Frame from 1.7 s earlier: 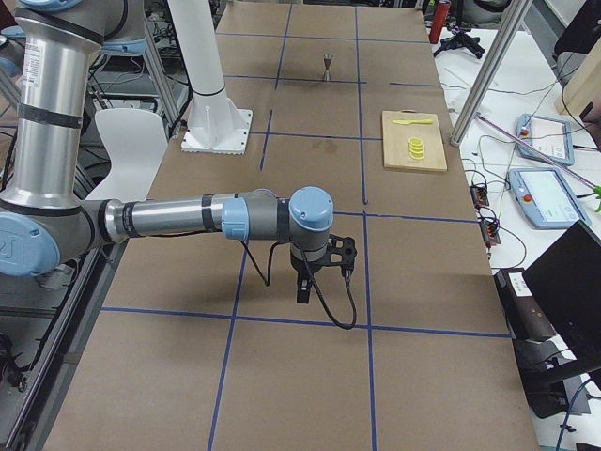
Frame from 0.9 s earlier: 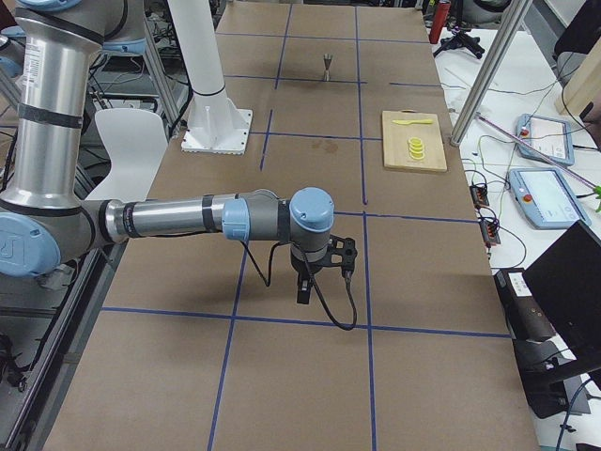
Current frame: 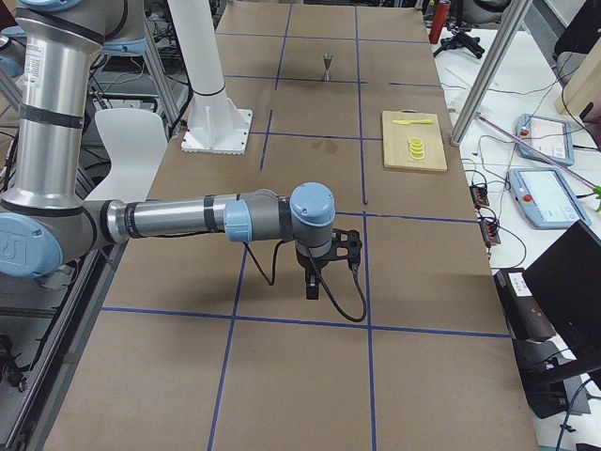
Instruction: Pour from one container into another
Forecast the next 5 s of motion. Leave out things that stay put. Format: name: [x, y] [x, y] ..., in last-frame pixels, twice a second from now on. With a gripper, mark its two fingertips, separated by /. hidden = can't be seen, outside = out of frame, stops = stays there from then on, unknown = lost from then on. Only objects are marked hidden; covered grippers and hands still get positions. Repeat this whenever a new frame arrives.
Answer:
robot's left gripper: outside/[333, 2] [341, 2]/[338, 8] [346, 22]/[342, 27] [345, 33]/[341, 40] [330, 42]/[327, 49] [322, 48]/[320, 56] [321, 51]/[319, 60] [321, 56]/[320, 66] [323, 59]/[322, 70] [324, 64]/[323, 74] [324, 65]/[324, 76]

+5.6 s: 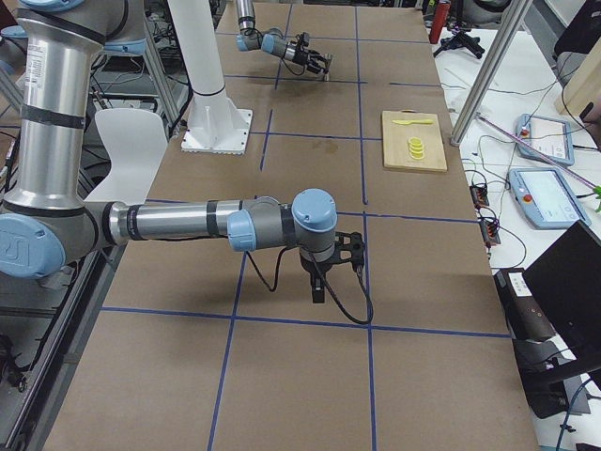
robot's right gripper: [318, 266]/[319, 297] [318, 266]/[319, 297] [318, 265]/[319, 297] [319, 265]/[320, 297] [319, 265]/[321, 297] [321, 263]/[323, 294] [328, 256]/[331, 287] [335, 235]/[337, 264] [331, 206]/[330, 233] [318, 184]/[318, 207] [307, 177]/[307, 198]

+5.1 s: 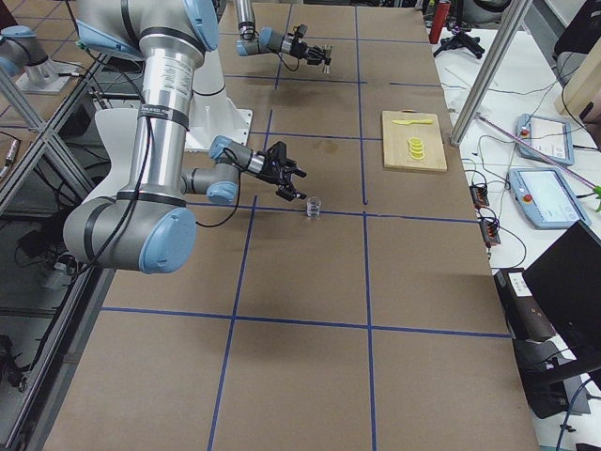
robot's right gripper: [306, 178]/[305, 198] [304, 188]/[303, 207] [306, 189]/[305, 208] [308, 193]/[307, 211] [310, 198]/[309, 217] [311, 201]/[309, 219] [312, 200]/[311, 218] [314, 200]/[313, 218] [316, 200]/[315, 217] [317, 202]/[316, 217] [319, 204]/[318, 213]

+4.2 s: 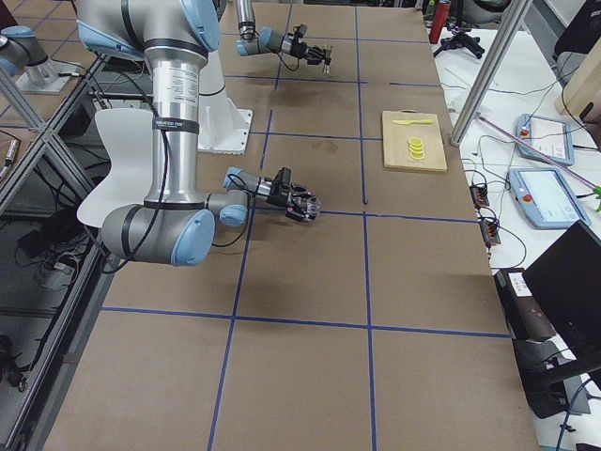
steel jigger: [327, 59] [327, 60] [327, 60] [327, 61] [327, 69] [323, 79] [319, 89] [318, 97] [317, 106] [316, 110] [316, 112]
small clear glass cup: [314, 208] [316, 203] [318, 199] [319, 193] [320, 175] [319, 152] [318, 131] [317, 117] [315, 103] [315, 97] [316, 95]
robot's left gripper: [328, 67]/[327, 70] [328, 67]/[327, 70] [328, 67]/[327, 69] [328, 69]/[327, 71] [328, 78]/[327, 80] [323, 91]/[321, 93] [320, 101]/[317, 104] [318, 113]/[315, 115] [319, 118]/[315, 120] stops
robot's right gripper: [316, 201]/[315, 218] [318, 204]/[318, 214] [320, 203]/[319, 212] [325, 193]/[325, 202] [326, 172]/[326, 181] [325, 145]/[327, 154] [318, 123]/[320, 131] [312, 104]/[315, 112] [311, 94]/[315, 101] [316, 94]/[319, 101] [318, 94]/[321, 100]

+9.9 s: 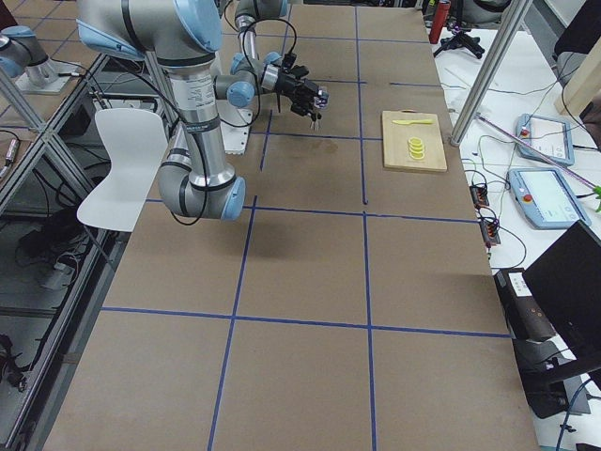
steel jigger: [316, 115] [316, 115] [316, 115] [316, 115] [316, 115] [316, 115] [316, 115] [317, 113] [321, 109] [326, 105] [328, 81]
small clear glass cup: [321, 96] [322, 96] [322, 96] [322, 96] [322, 96] [322, 96] [321, 91] [319, 90] [320, 94] [320, 98] [319, 121]
robot's left gripper: [318, 124]/[314, 126] [318, 124]/[314, 126] [318, 124]/[314, 125] [318, 124]/[314, 126] [318, 124]/[314, 126] [318, 123]/[314, 125] [318, 123]/[314, 125] [318, 123]/[314, 125] [321, 121]/[317, 123] [328, 115]/[324, 117] [333, 96]/[330, 98]
robot's right gripper: [323, 103]/[327, 99] [323, 103]/[328, 98] [324, 102]/[329, 96] [325, 102]/[329, 95] [325, 102]/[329, 95] [324, 102]/[329, 94] [322, 98]/[327, 92] [323, 94]/[327, 90] [323, 92]/[327, 91] [321, 100]/[324, 104] [318, 128]/[320, 136]

